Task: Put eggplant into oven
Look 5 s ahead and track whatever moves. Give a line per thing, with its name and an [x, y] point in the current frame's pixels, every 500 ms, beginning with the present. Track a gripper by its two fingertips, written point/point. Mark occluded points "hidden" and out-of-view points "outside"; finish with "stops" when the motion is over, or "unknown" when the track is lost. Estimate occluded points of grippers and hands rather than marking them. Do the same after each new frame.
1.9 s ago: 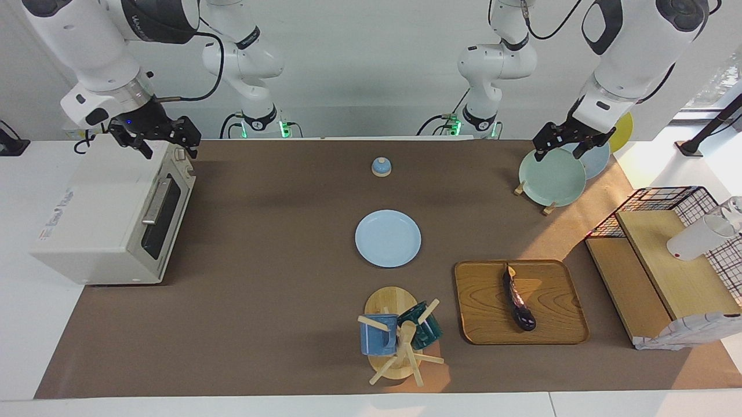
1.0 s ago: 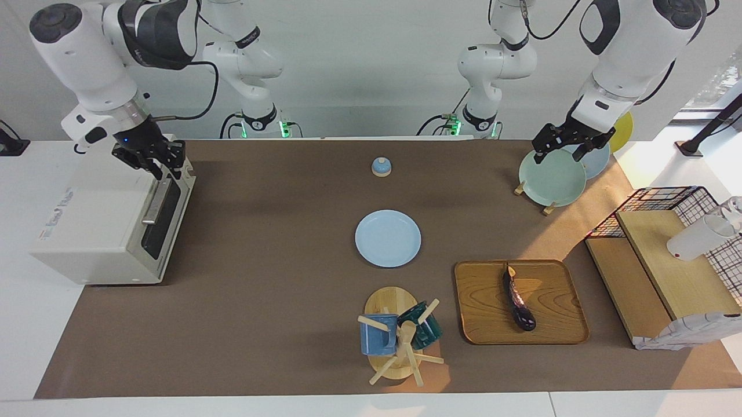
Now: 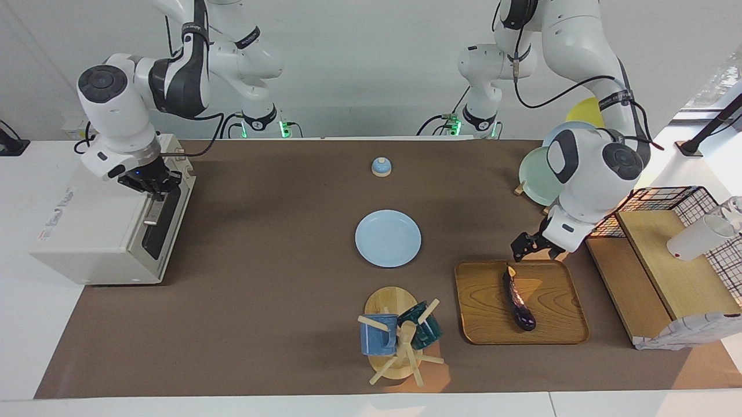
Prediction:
purple eggplant: [519, 302] [519, 302] [520, 303] [520, 303] [515, 278] [431, 244] [394, 235] [387, 237] stops
oven door with glass window: [163, 217] [171, 225] [187, 231] [198, 232] stops
robot's left gripper: [520, 260]/[552, 257] [499, 285]/[530, 283] [500, 288]/[524, 288] [506, 289]/[516, 289] [498, 261]/[507, 261] [417, 231]/[426, 230] [380, 224]/[389, 224] [377, 229]/[390, 229] [417, 226]/[450, 225] [502, 214]/[536, 213] [527, 185]/[563, 183]
robot's right gripper: [160, 198]/[160, 198] [188, 209]/[188, 209] [220, 228]/[220, 228] [232, 239]/[232, 239] [237, 245]/[238, 245] [252, 235]/[253, 235] [248, 232]/[267, 231] [239, 231]/[273, 228] [275, 226]/[310, 221] [393, 215]/[427, 214] [411, 238]/[433, 236]

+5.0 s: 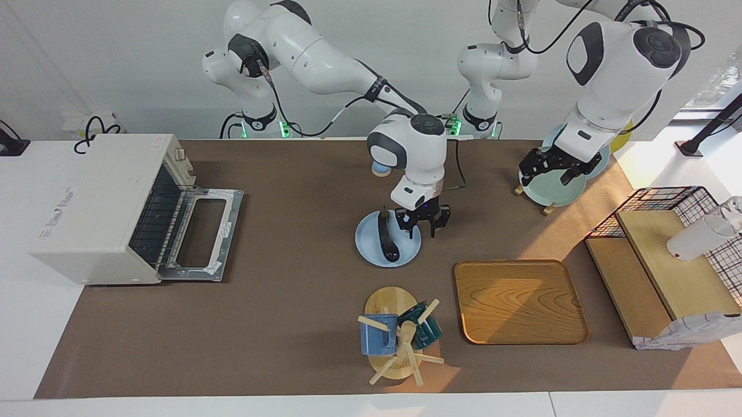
purple eggplant: [387, 237] [387, 237] [380, 239] [337, 243] [238, 227] [174, 227] [150, 230] [156, 231] [156, 231] [156, 231] [150, 228]
light blue plate: [387, 237] [387, 237] [380, 239] [341, 242] [245, 223] [182, 224] [160, 228] [164, 229] [165, 229] [165, 229] [158, 227]
robot's left gripper: [527, 184]/[563, 182] [527, 162]/[564, 160] [535, 162]/[572, 162] [537, 157]/[575, 156] stops
robot's right gripper: [411, 238]/[432, 236] [410, 237]/[425, 236] [415, 237]/[417, 236] [373, 240]/[374, 240] [271, 226]/[272, 226] [213, 215]/[214, 215] [194, 222]/[195, 222] [192, 221]/[211, 219] [242, 234]/[243, 234] [236, 237]/[236, 237] [229, 230]/[230, 230]

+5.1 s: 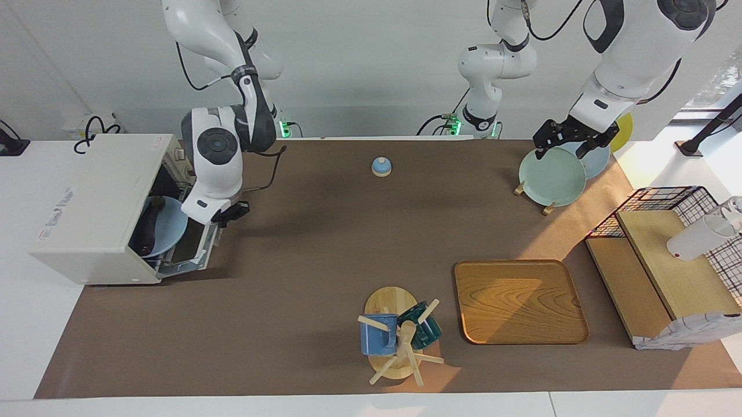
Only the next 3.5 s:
light blue plate: [154, 226] [133, 226] stops
oven door with glass window: [191, 229] [165, 217] stops
robot's right gripper: [221, 225]/[221, 225] [159, 205]/[159, 205] [148, 183]/[172, 179] [155, 175]/[197, 175] [165, 165]/[206, 165] [163, 164]/[205, 165] [158, 164]/[199, 166] [151, 165]/[192, 167]

